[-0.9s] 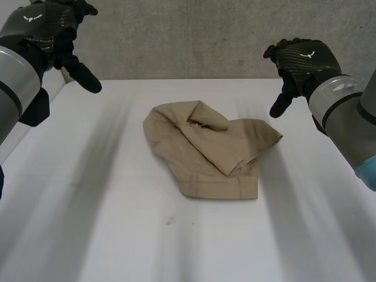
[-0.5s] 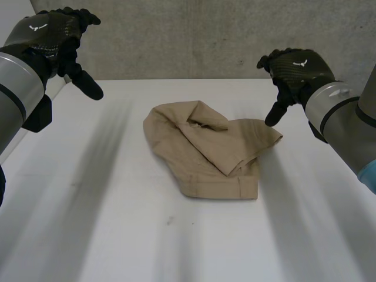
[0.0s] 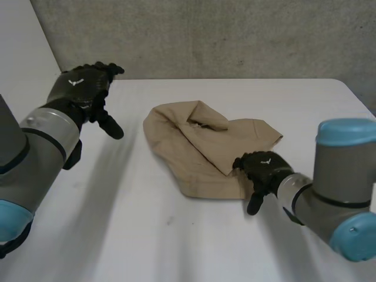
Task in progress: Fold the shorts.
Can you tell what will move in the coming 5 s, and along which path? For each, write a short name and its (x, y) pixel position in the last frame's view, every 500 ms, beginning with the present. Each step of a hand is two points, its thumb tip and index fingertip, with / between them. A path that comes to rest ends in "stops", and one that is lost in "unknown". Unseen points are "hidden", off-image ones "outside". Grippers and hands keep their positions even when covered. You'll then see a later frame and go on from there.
khaki shorts: (210, 149) (208, 133) (258, 139) (260, 140) (260, 141) (235, 114) (228, 134) (221, 154) (215, 160) (212, 147) (202, 94)
left robot hand: (120, 136)/(123, 72) (123, 145)/(126, 82) (135, 155)/(140, 96) (193, 164)/(212, 118) (204, 149)/(216, 127) (168, 88)/(175, 66) (159, 129)/(163, 101) (149, 169)/(151, 137) (141, 176)/(141, 146) (133, 130)/(134, 114) (109, 52)/(113, 42)
right robot hand: (251, 213)/(234, 166) (267, 146)/(269, 128) (317, 119)/(308, 76) (293, 182)/(280, 139) (293, 143)/(287, 127) (294, 69)/(287, 45) (281, 112)/(271, 84) (268, 156)/(255, 122) (260, 161)/(246, 129) (261, 109)/(250, 86) (281, 44)/(273, 29)

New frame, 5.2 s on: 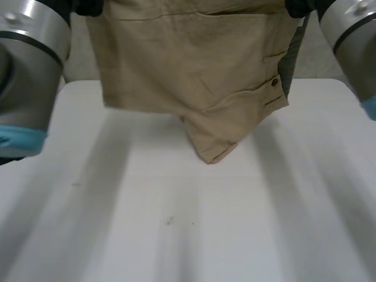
khaki shorts: (197, 62) (188, 95) (203, 141) (205, 156) (202, 155) (203, 159) (209, 171) (215, 183) (215, 174) (208, 159) (212, 158)
left robot hand: (95, 13)/(101, 2) outside (115, 86)/(118, 58) (140, 141)/(144, 93) (169, 195)/(173, 153) (179, 229)/(186, 192) (162, 236)/(175, 200) (144, 243)/(164, 208) (142, 175)/(155, 140) (142, 135)/(152, 90) (145, 163)/(153, 112)
right robot hand: (295, 14)/(288, 2) outside (270, 84)/(259, 54) (271, 133)/(254, 94) (281, 153)/(262, 128) (289, 173)/(269, 156) (295, 193)/(274, 175) (301, 213)/(279, 195) (288, 168)/(271, 141) (281, 128)/(266, 87) (288, 141)/(279, 111)

